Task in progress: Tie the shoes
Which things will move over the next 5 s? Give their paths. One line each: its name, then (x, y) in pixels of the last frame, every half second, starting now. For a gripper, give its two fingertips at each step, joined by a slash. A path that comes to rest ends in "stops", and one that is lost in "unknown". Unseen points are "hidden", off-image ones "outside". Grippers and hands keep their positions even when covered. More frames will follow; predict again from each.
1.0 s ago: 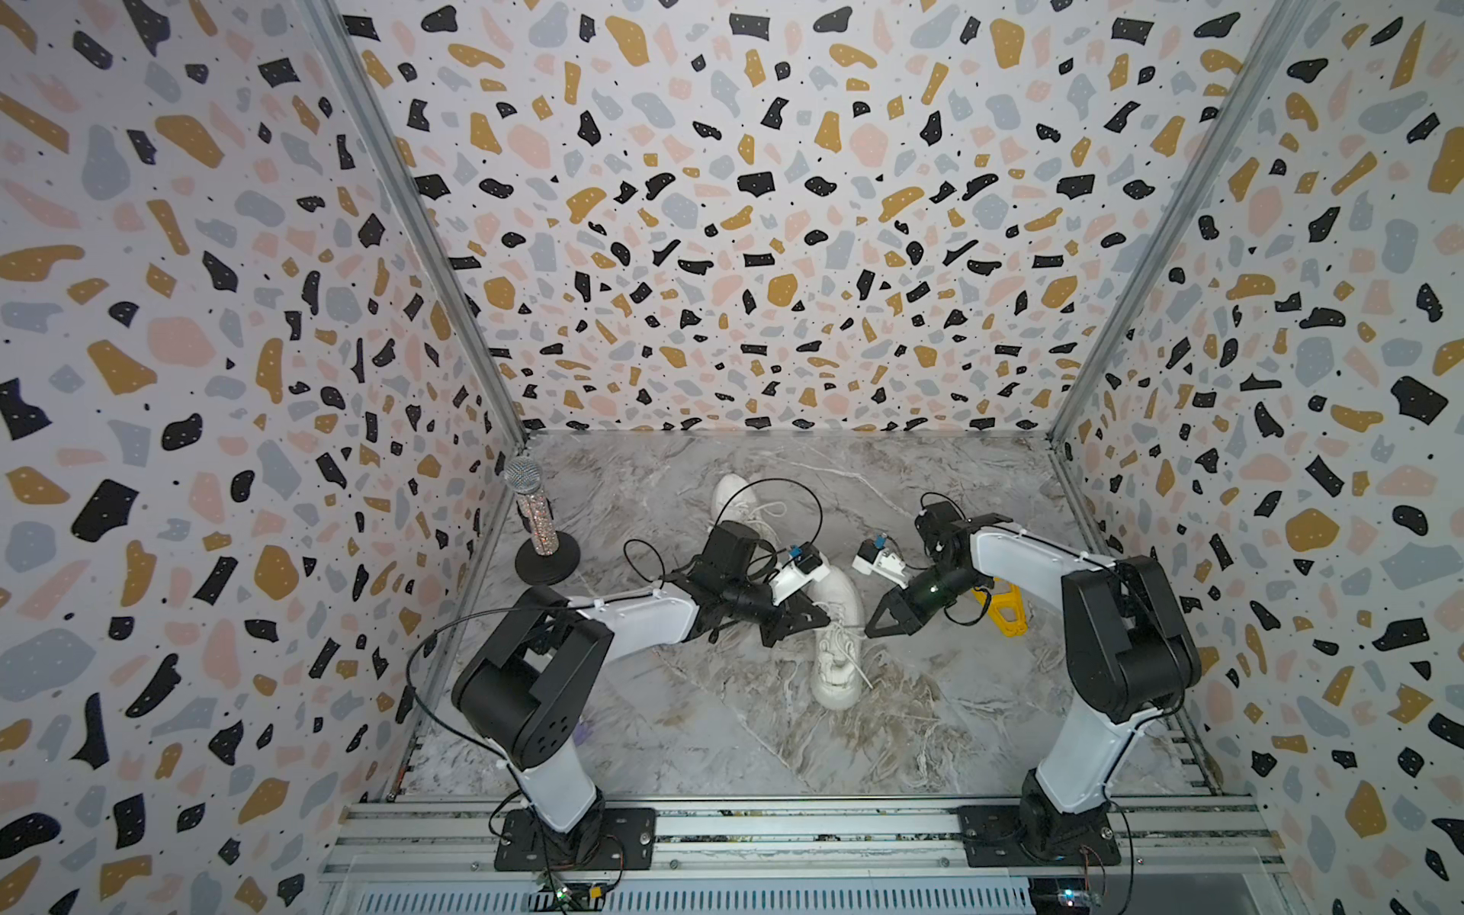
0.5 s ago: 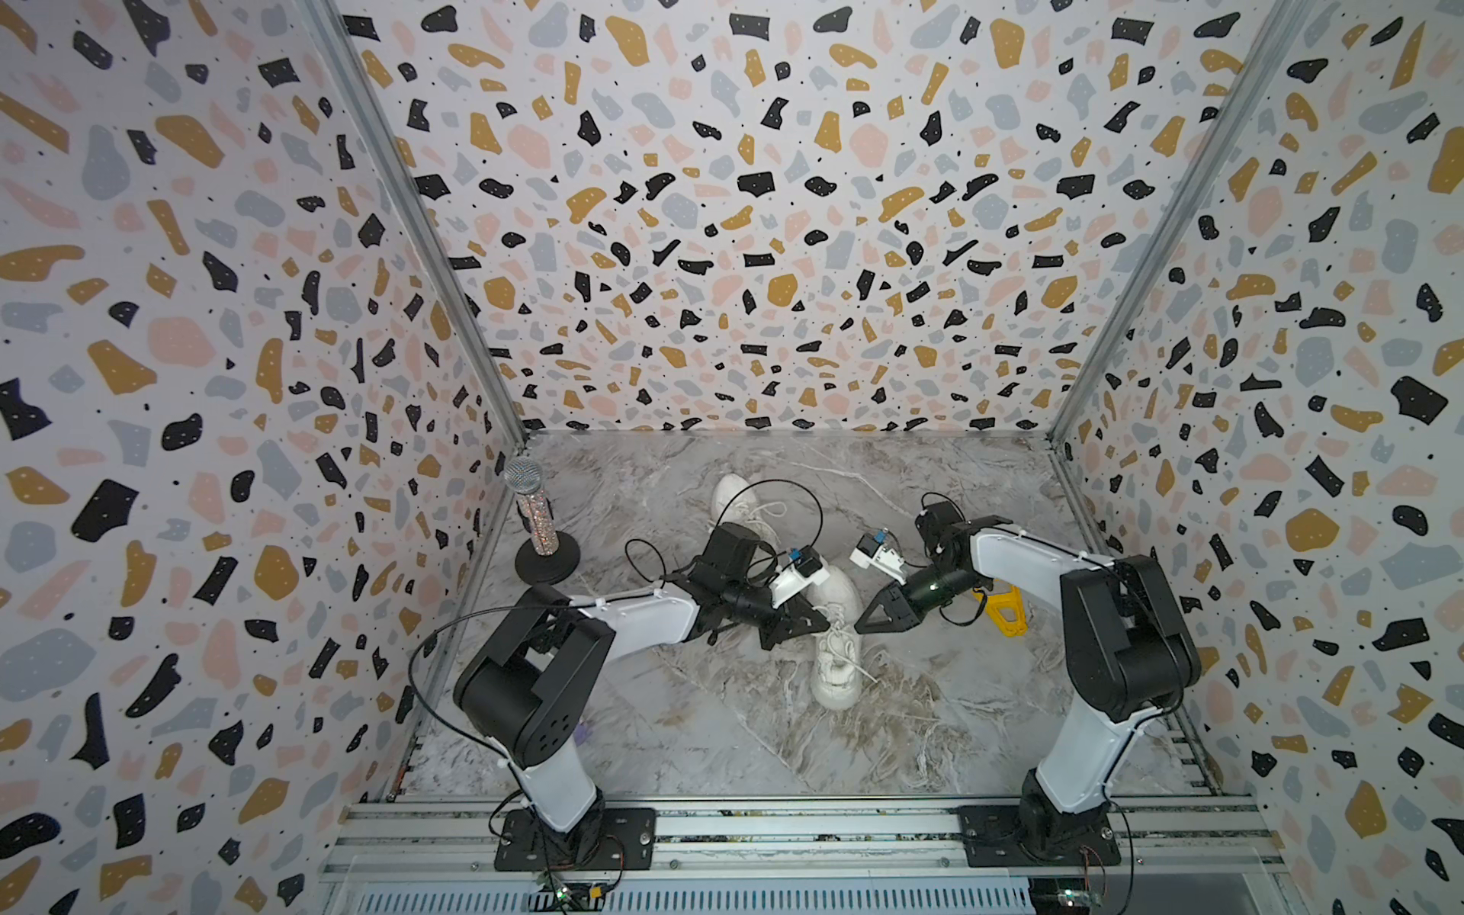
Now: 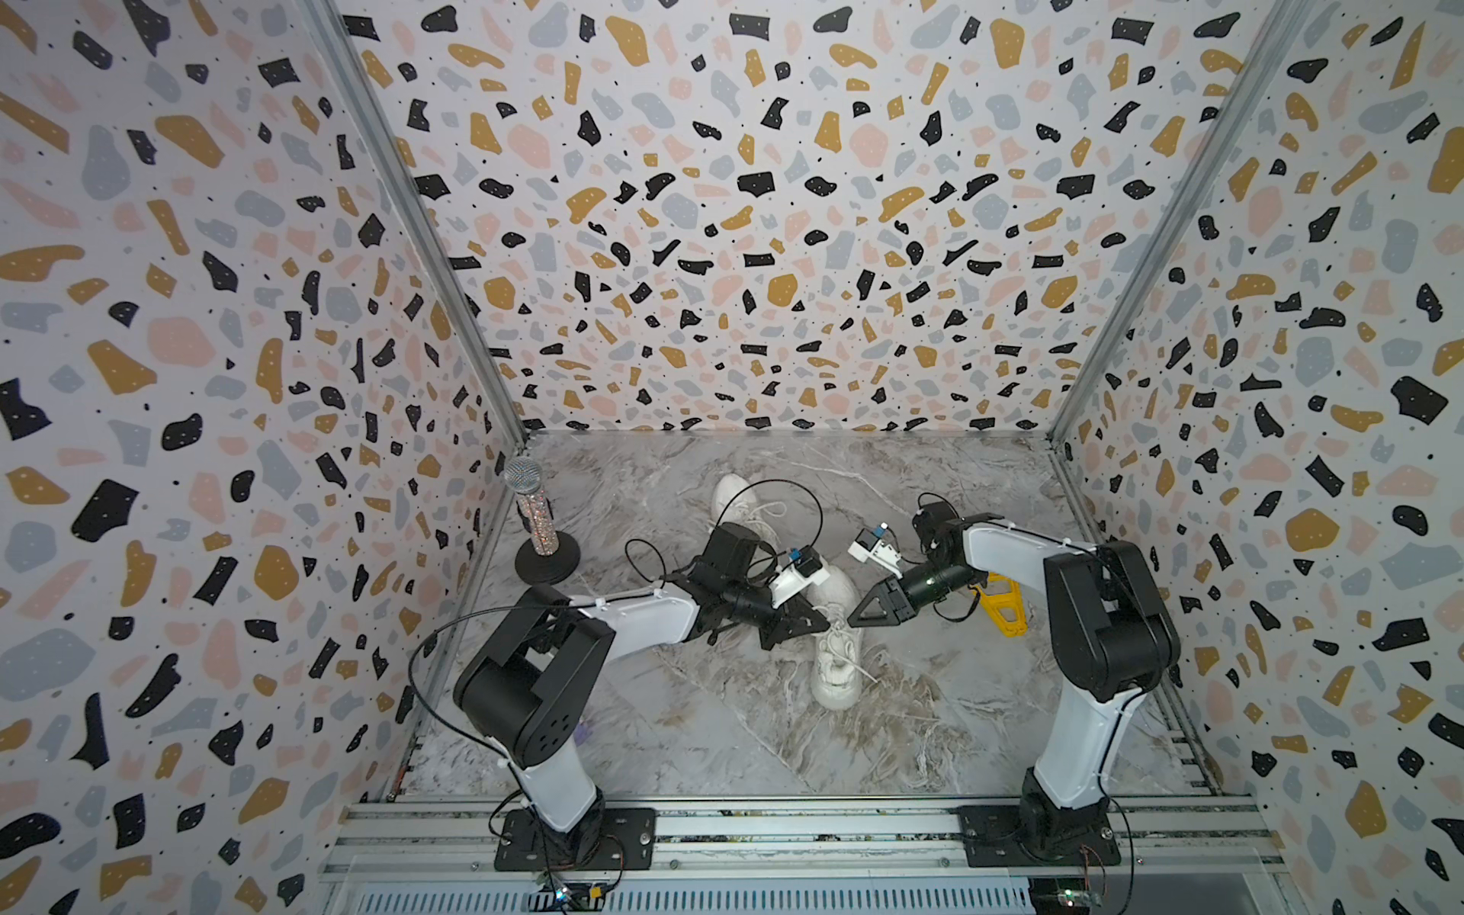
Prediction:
left gripper: (830, 620)/(828, 624) (830, 620)/(828, 624) (830, 620)/(828, 624) (823, 626)/(820, 631) (815, 631)/(813, 636) (810, 630)/(807, 634) (803, 629)/(800, 634) (801, 629)/(798, 634) (801, 628)/(799, 633) (792, 617)/(788, 624) (737, 580)/(725, 599)
right gripper: (846, 620)/(851, 624) (846, 620)/(849, 627) (844, 622)/(849, 627) (856, 622)/(859, 627) (866, 622)/(868, 627) (872, 622)/(874, 627) (879, 617)/(881, 622) (881, 615)/(883, 620) (882, 614)/(885, 619) (887, 606)/(891, 613) (920, 581)/(929, 600)

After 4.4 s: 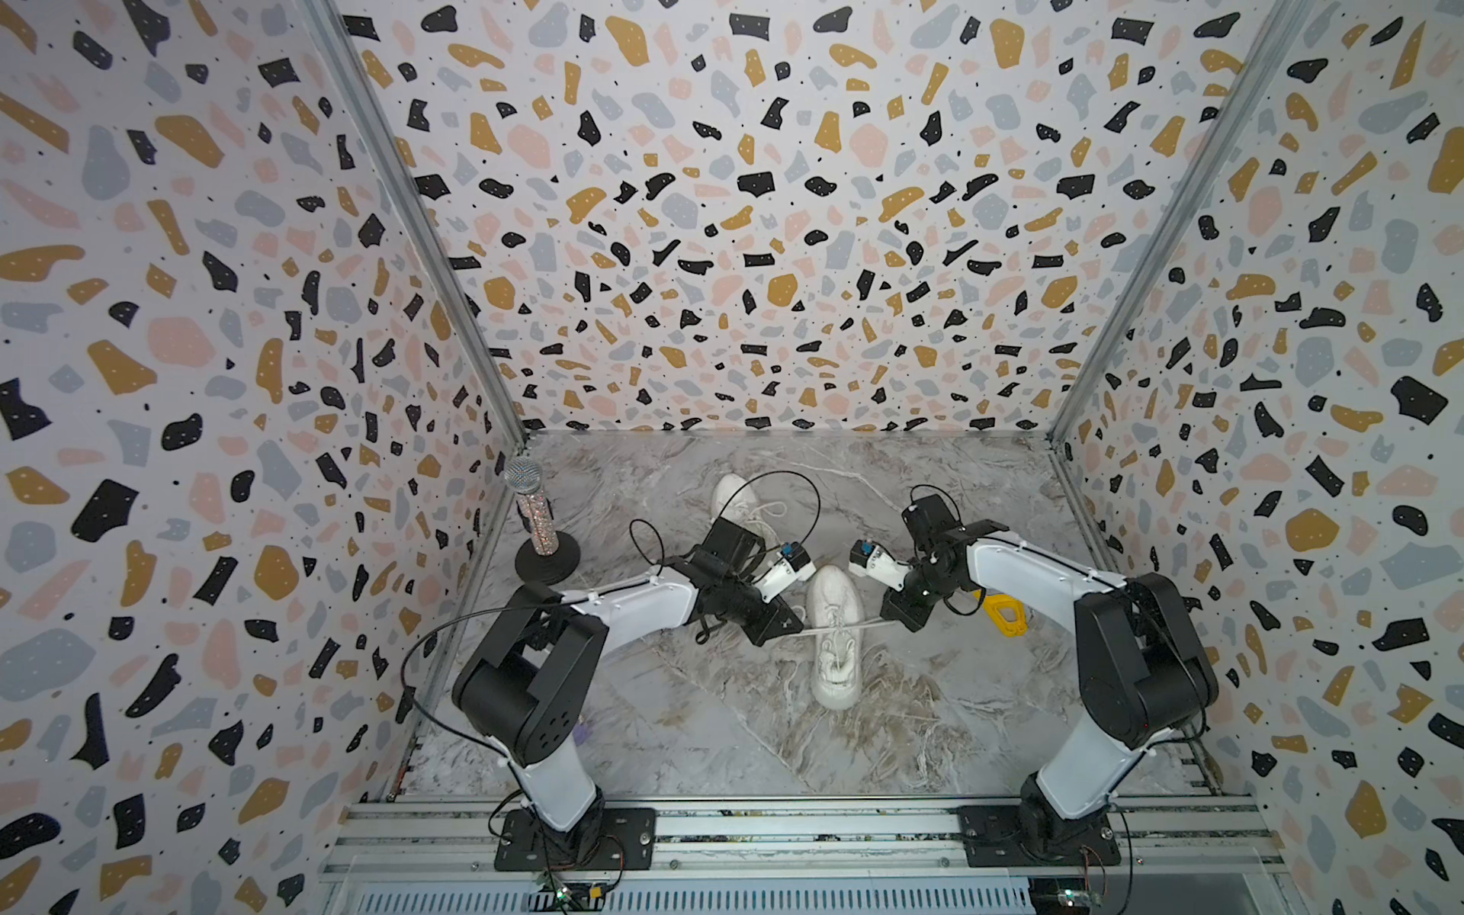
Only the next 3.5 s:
left gripper: (803, 624)/(801, 629) (748, 587)/(738, 604) (692, 550)/(675, 579) (659, 557)/(647, 593) (655, 570)/(652, 608) stops
right gripper: (881, 611)/(883, 615) (913, 586)/(921, 603) (946, 561)/(959, 591) (949, 564)/(958, 598) (941, 575)/(945, 610) stops

